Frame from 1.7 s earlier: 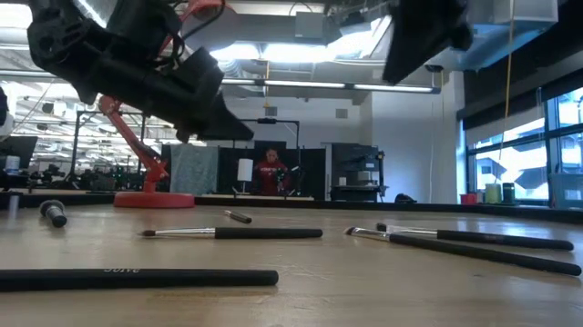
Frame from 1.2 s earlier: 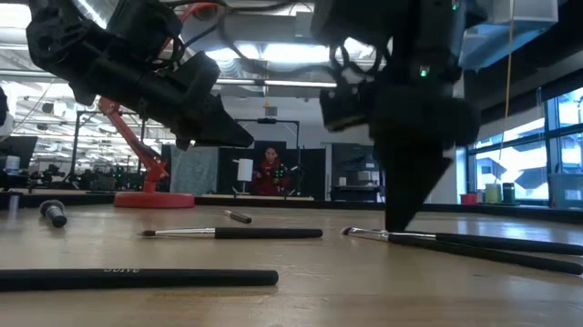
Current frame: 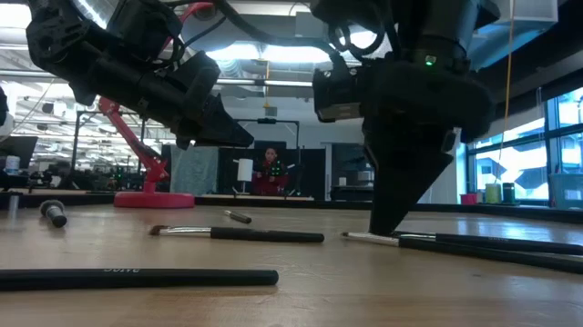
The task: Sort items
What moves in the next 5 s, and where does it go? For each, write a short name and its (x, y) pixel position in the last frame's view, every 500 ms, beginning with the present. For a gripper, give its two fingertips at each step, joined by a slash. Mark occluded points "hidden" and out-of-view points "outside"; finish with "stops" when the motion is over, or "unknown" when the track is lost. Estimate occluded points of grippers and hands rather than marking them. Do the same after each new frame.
thin black makeup brush: (499, 243) (455, 194) hidden hidden hidden hidden hidden hidden hidden hidden hidden
robot's right gripper: (372, 245)/(371, 241) (368, 216)/(368, 216) (409, 23)/(409, 23) outside outside (478, 40)/(481, 54) (354, 175)/(364, 184) (327, 234)/(337, 232) (373, 256)/(373, 256) (428, 59)/(428, 59) outside

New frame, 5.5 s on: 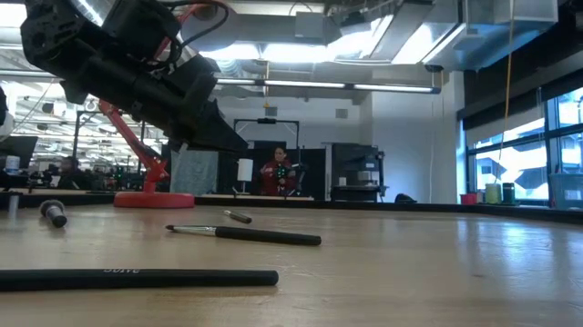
slim makeup brush with brown tip: (238, 216) (238, 216) (238, 216) (238, 216) (238, 216) (238, 216) (238, 216) (237, 216) (236, 214) (240, 214) (303, 134)
robot's left gripper: (244, 149)/(246, 147) (245, 141)/(247, 138) (258, 112)/(262, 106) (252, 116)/(254, 111) (252, 125)/(248, 124) (227, 173)/(223, 177) (227, 176)/(216, 184) (228, 208)/(217, 217) (230, 214)/(224, 219) (231, 210)/(230, 210) (286, 135)/(286, 135)
robot's right gripper: outside outside (370, 76)/(372, 86) (366, 174)/(371, 177) (371, 192)/(377, 192) (364, 187)/(372, 188) (368, 190)/(375, 192) (376, 192)/(380, 197) (383, 192)/(386, 198) (390, 194)/(391, 197) (406, 213)/(414, 208)

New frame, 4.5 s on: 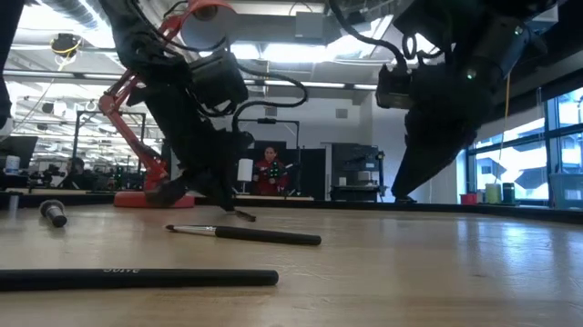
slim makeup brush with brown tip: (240, 214) (307, 128) (353, 76) hidden hidden hidden (364, 231) (358, 229) (350, 226) stops
robot's left gripper: (231, 208)/(231, 208) (291, 127)/(291, 127) (371, 18)/(371, 18) outside outside outside outside outside outside outside/(574, 1) outside
robot's right gripper: (390, 195)/(391, 197) (409, 216)/(418, 212) (406, 224)/(417, 224) (391, 220)/(405, 223) (391, 221)/(403, 223) (391, 221)/(403, 223) (391, 222)/(403, 223) (391, 222)/(403, 224) (391, 224)/(403, 226) (377, 213)/(386, 214) (352, 180)/(362, 181)

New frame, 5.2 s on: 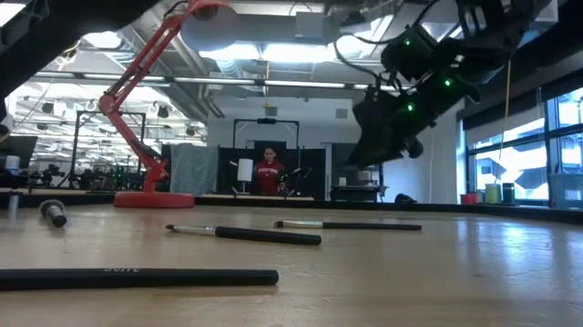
slim makeup brush with brown tip: (348, 225) (348, 225) (348, 225) (348, 225) (348, 225) (348, 225) (356, 217) (369, 205) hidden hidden hidden
robot's left gripper: outside outside (448, 39)/(448, 39) (314, 31)/(314, 31) (227, 113)/(231, 111) (215, 136)/(218, 134) (201, 152)/(204, 151) (201, 149)/(205, 149) (203, 147)/(207, 147) (209, 136)/(213, 136) (209, 135)/(214, 135)
robot's right gripper: (347, 162)/(356, 165) (360, 150)/(366, 152) (367, 160)/(373, 162) (357, 145)/(360, 155) (301, 140)/(301, 151) (273, 212)/(274, 210) (277, 240)/(277, 239) (305, 82)/(305, 82) outside outside outside

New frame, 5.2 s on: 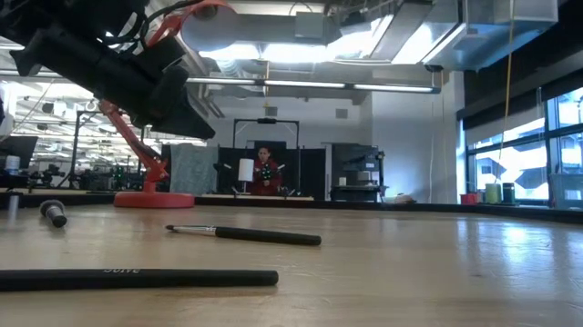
slim makeup brush with brown tip: (424, 198) (394, 239) (384, 239) (384, 239) (390, 238) hidden hidden hidden hidden hidden hidden
robot's left gripper: (210, 135)/(214, 134) (210, 134)/(214, 133) (211, 136)/(214, 136) (211, 136)/(214, 136) (211, 135)/(215, 135) (211, 135)/(215, 135) (211, 134)/(215, 134) (210, 134)/(214, 134) (214, 130)/(218, 130) (229, 117)/(228, 115) (162, 127)/(157, 124)
robot's right gripper: outside (371, 123)/(375, 127) (323, 218)/(328, 219) (317, 215)/(324, 218) (320, 235)/(322, 236) (336, 149)/(336, 149) outside outside outside (446, 48)/(445, 55) (381, 74)/(385, 82)

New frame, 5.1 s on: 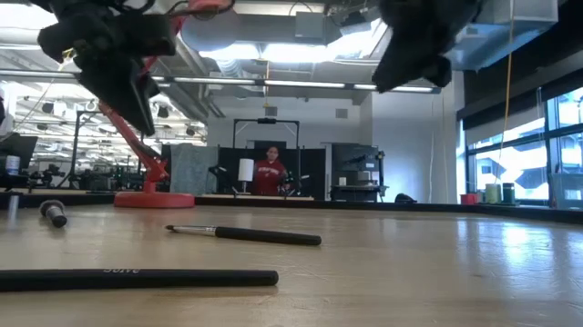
thick makeup brush with fluffy head: (54, 213) (54, 213) (54, 213) (68, 213) (137, 211) (193, 210) (195, 213) (198, 215) (210, 210) (240, 204) (267, 214)
robot's left gripper: (152, 135)/(147, 132) (104, 169)/(92, 169) (66, 198)/(45, 200) (49, 211)/(34, 214) (97, 190)/(97, 190) (224, 128)/(224, 128) (232, 139)/(232, 139) (230, 216)/(241, 216) (223, 225)/(228, 227) (286, 172)/(290, 172) (342, 52)/(344, 50)
robot's right gripper: (371, 82)/(375, 89) (333, 147)/(339, 150) (331, 181)/(337, 183) (333, 183)/(339, 185) (350, 190)/(356, 189) (308, 165)/(312, 170) (288, 152)/(295, 161) (306, 151)/(312, 162) (342, 182)/(347, 190) (373, 211)/(377, 209) (367, 226)/(373, 226)

